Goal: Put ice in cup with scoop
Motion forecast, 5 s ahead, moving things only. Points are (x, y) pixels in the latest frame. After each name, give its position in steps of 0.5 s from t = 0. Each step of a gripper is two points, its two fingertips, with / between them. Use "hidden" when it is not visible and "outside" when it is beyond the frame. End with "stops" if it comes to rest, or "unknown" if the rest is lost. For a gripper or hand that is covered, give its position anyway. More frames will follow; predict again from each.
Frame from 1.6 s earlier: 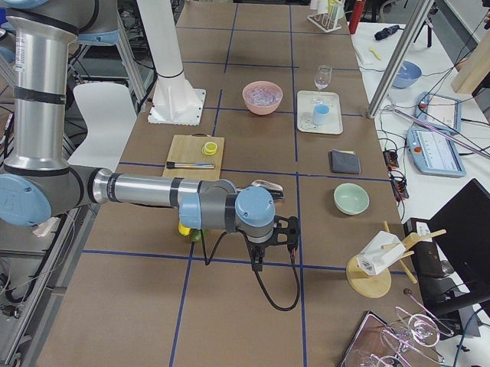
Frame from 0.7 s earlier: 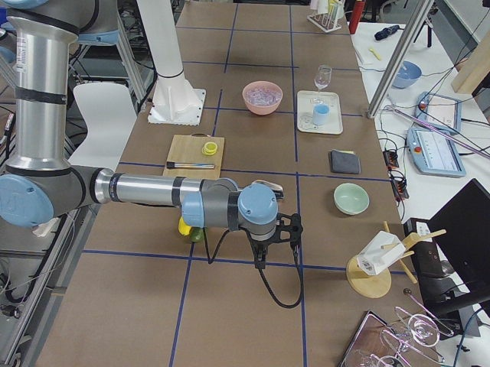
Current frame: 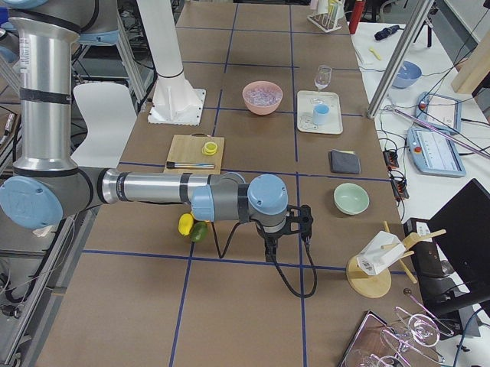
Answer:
metal scoop: hidden hidden hidden (262, 190) (262, 190) (262, 190) (262, 190) (262, 190) (262, 191) (262, 191) (275, 176)
robot's left gripper: outside/(288, 2) (293, 20)/(283, 23) (290, 28)/(278, 31) (286, 40)/(272, 41) (289, 46)/(274, 49) stops
robot's right gripper: (271, 226)/(271, 255) (275, 219)/(274, 247) (273, 191)/(271, 215) (260, 173)/(257, 195) (251, 165)/(247, 184) (246, 172)/(242, 191) (242, 178)/(239, 195) (240, 181)/(237, 197) (239, 184)/(236, 197) (238, 188)/(237, 192) (245, 175)/(244, 180)

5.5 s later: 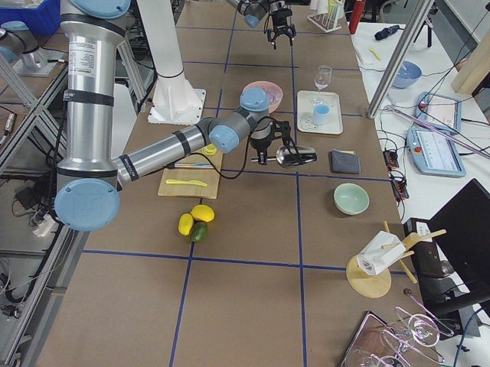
metal scoop: (291, 157) (303, 141) (296, 129) (285, 118) (273, 109) (263, 101) (264, 98) (264, 96) stops
robot's left gripper: (291, 47)/(276, 50) (291, 47)/(276, 50) (291, 48)/(275, 51) (285, 56)/(270, 57) (272, 73)/(259, 73) (264, 83)/(249, 82) (270, 86)/(254, 87) stops
robot's right gripper: (263, 161)/(263, 165) (278, 150)/(279, 154) (286, 134)/(289, 137) (268, 130)/(273, 131) (260, 127)/(264, 128) (258, 115)/(263, 116) (259, 108)/(264, 109) (259, 106)/(263, 106) (259, 99)/(264, 100) stops

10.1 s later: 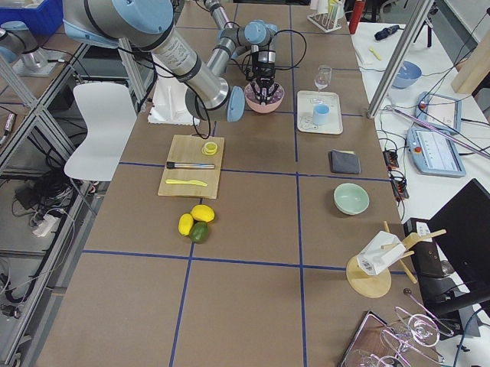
metal scoop: (264, 93) (263, 96) (264, 98) (269, 97) (276, 96) (291, 96) (303, 99) (308, 102) stops
robot's left gripper: (269, 88)/(253, 90) (269, 88)/(253, 90) (269, 88)/(253, 90) (269, 88)/(253, 90) (269, 88)/(253, 89) (274, 79)/(258, 81) (287, 55)/(273, 58) (303, 24)/(291, 29) (301, 14)/(291, 20) stops
robot's right gripper: (261, 106)/(265, 106) (259, 114)/(263, 114) (257, 117)/(262, 118) (260, 114)/(264, 115) (267, 109)/(271, 110) (279, 108)/(283, 110) (285, 116)/(289, 118) (292, 115)/(296, 117) (287, 115)/(291, 117) (290, 112)/(294, 115) (293, 111)/(296, 113)

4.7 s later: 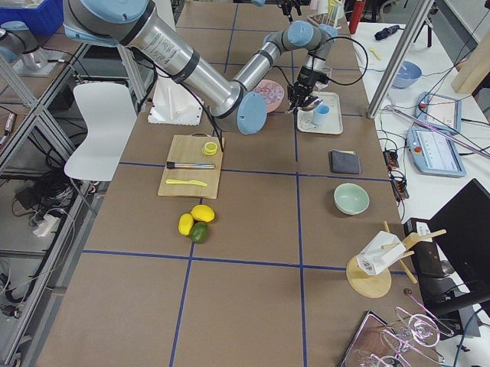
metal scoop: (309, 104) (309, 106) (309, 107) (310, 106) (311, 105) (311, 104) (312, 114) (313, 128) (321, 151) (321, 171) (310, 185)
robot's right gripper: (290, 113)/(294, 115) (294, 111)/(297, 113) (293, 114)/(297, 115) (296, 110)/(300, 111) (298, 110)/(302, 111) (299, 109)/(304, 110) (296, 117)/(301, 118) (293, 139)/(298, 141) (294, 165)/(298, 168) (294, 185)/(297, 189) (272, 197)/(274, 201)

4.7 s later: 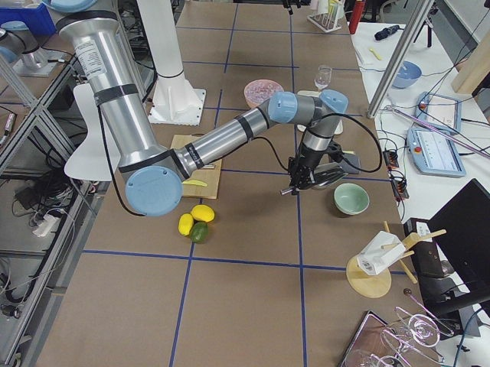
metal scoop: (322, 179) (302, 190) (283, 200) (273, 205) (268, 206) (263, 208) stops
robot's left gripper: (299, 10)/(291, 16) (295, 10)/(290, 17) (293, 9)/(289, 16) (293, 9)/(288, 16) (293, 9)/(288, 16) (293, 9)/(288, 16) (293, 9)/(288, 16) (293, 0)/(288, 8) outside outside outside
robot's right gripper: (288, 192)/(290, 196) (263, 199)/(264, 204) (246, 205)/(246, 210) (236, 204)/(236, 208) (235, 204)/(235, 209) (236, 199)/(234, 212) (253, 185)/(251, 206) (271, 200)/(270, 224) (269, 214)/(267, 240) (268, 220)/(265, 246) (268, 223)/(265, 249)

